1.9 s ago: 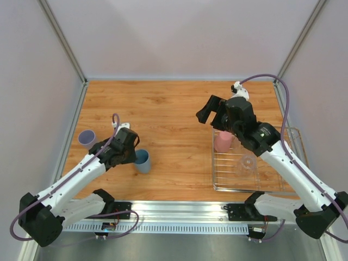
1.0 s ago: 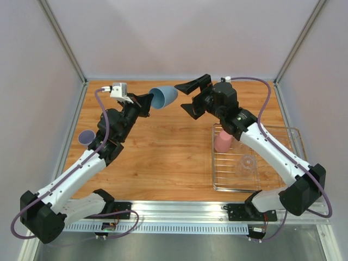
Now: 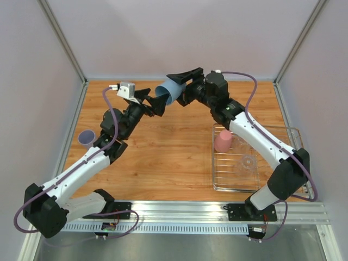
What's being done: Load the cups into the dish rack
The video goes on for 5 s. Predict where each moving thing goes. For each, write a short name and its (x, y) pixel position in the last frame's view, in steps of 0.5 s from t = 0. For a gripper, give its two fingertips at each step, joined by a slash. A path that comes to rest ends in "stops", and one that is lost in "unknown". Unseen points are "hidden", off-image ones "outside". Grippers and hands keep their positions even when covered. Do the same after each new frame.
blue cup: (170, 91) (222, 115) (235, 145) (230, 152) (234, 154) (230, 156) (229, 158) (226, 162) (225, 162) (225, 159) (225, 158)
robot's left gripper: (150, 89)/(167, 94) (130, 97)/(149, 100) (138, 111)/(156, 113) (134, 120)/(151, 120) (130, 123)/(147, 122) (130, 124)/(147, 123) (129, 124)/(146, 123) (129, 127)/(146, 126) (126, 129)/(144, 128) stops
robot's right gripper: (170, 75)/(171, 90) (220, 100)/(231, 107) (231, 135)/(246, 137) (225, 142)/(240, 144) (231, 143)/(246, 147) (227, 145)/(242, 149) (225, 146)/(243, 151) (222, 144)/(239, 147) (220, 155)/(237, 156) (225, 157)/(230, 158) (221, 151)/(238, 151)

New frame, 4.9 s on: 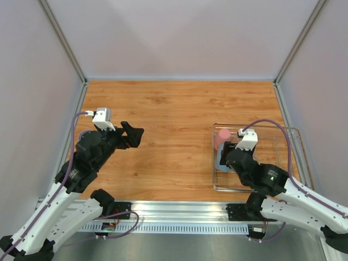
robot's right gripper: (222, 152)/(237, 152) (219, 149)/(238, 151) (214, 151)/(232, 150) (216, 147)/(234, 148) (217, 145)/(234, 146) (218, 148)/(231, 148) (223, 143)/(237, 143) (223, 145)/(236, 145) (223, 146)/(237, 147) (222, 147)/(235, 148) (218, 148)/(238, 149)

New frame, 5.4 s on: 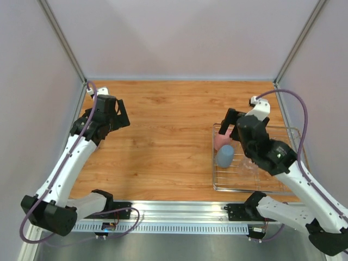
lavender cup: (88, 140) (88, 140) (90, 140) (96, 131) (131, 93) (155, 72) (162, 72) (162, 71) (187, 83) (212, 130) (222, 160)
robot's left gripper: (104, 126)/(124, 120) (83, 135)/(100, 127) (92, 135)/(102, 131) (102, 130)/(102, 130) (144, 81)/(144, 81) (154, 71)/(154, 71) (160, 73)/(160, 73) (163, 74)/(163, 74) (150, 75)/(162, 81) (129, 90)/(146, 91) (130, 105)/(146, 107)
robot's right gripper: (223, 122)/(245, 127) (217, 125)/(238, 130) (217, 126)/(238, 131) (206, 123)/(225, 129) (191, 96)/(204, 107) (176, 71)/(181, 85) (166, 56)/(171, 71) (166, 56)/(170, 67) (183, 63)/(191, 71) (219, 129)/(233, 130) (223, 149)/(239, 149)

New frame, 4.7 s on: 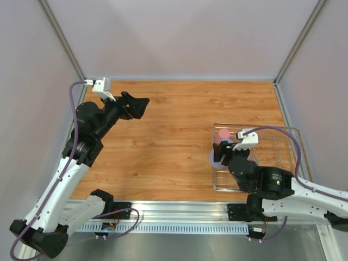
lavender cup: (222, 154) (222, 164) (219, 165) (218, 166) (220, 167) (221, 168) (223, 169) (225, 167) (227, 165) (224, 171) hidden
robot's left gripper: (131, 97)/(148, 98) (128, 109)/(144, 111) (123, 115)/(140, 117) (123, 118)/(140, 120) (123, 120)/(139, 121) (141, 132)/(156, 132) (142, 130)/(156, 131) (140, 130)/(155, 131) (143, 130)/(157, 131) stops
robot's right gripper: (216, 143)/(231, 143) (219, 150)/(234, 153) (218, 151)/(232, 155) (212, 155)/(228, 157) (217, 154)/(232, 156) (228, 152)/(241, 156) (222, 156)/(236, 160) (220, 157)/(234, 161) (230, 154)/(242, 160) (222, 159)/(236, 164) (217, 157)/(232, 160)

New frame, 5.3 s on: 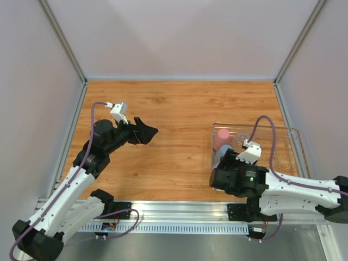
lavender cup: (224, 171) hidden hidden hidden hidden (223, 171) (225, 171) hidden (234, 178) stops
robot's left gripper: (143, 128)/(157, 129) (142, 127)/(156, 129) (144, 119)/(159, 121) (146, 117)/(161, 120) (146, 118)/(161, 120) (147, 116)/(162, 119) (148, 116)/(163, 119) (162, 116)/(177, 119) (176, 126)/(189, 133) (189, 143)/(203, 152) (191, 146)/(210, 152)
robot's right gripper: (223, 158)/(237, 163) (221, 160)/(235, 164) (224, 158)/(238, 163) (223, 159)/(237, 164) (222, 158)/(239, 164) (225, 158)/(236, 163) (231, 157)/(241, 162) (231, 159)/(236, 161) (238, 148)/(246, 155) (244, 127)/(265, 139) (241, 95)/(265, 101)

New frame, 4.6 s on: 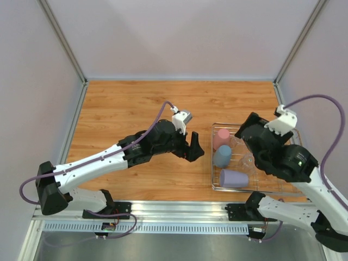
lavender cup: (234, 178) (234, 178) (234, 178) (234, 178) (234, 178) (236, 178) (224, 175) (221, 160) (207, 137) (202, 122) (208, 118)
robot's left gripper: (188, 144)/(203, 152) (193, 147)/(212, 153) (211, 159)/(228, 165) (219, 171)/(234, 174) (219, 177)/(232, 177) (229, 175)/(234, 175) (229, 169)/(229, 169) (223, 158)/(223, 158) (196, 133)/(196, 133) (200, 124)/(200, 124) (207, 122)/(207, 122)
robot's right gripper: (242, 125)/(265, 136) (243, 97)/(267, 103) (269, 120)/(293, 131) (267, 126)/(290, 138) (266, 130)/(289, 141) (266, 133)/(289, 145) (265, 133)/(288, 145) (254, 133)/(274, 144) (239, 116)/(239, 131) (222, 108)/(221, 124) (218, 104)/(217, 120)

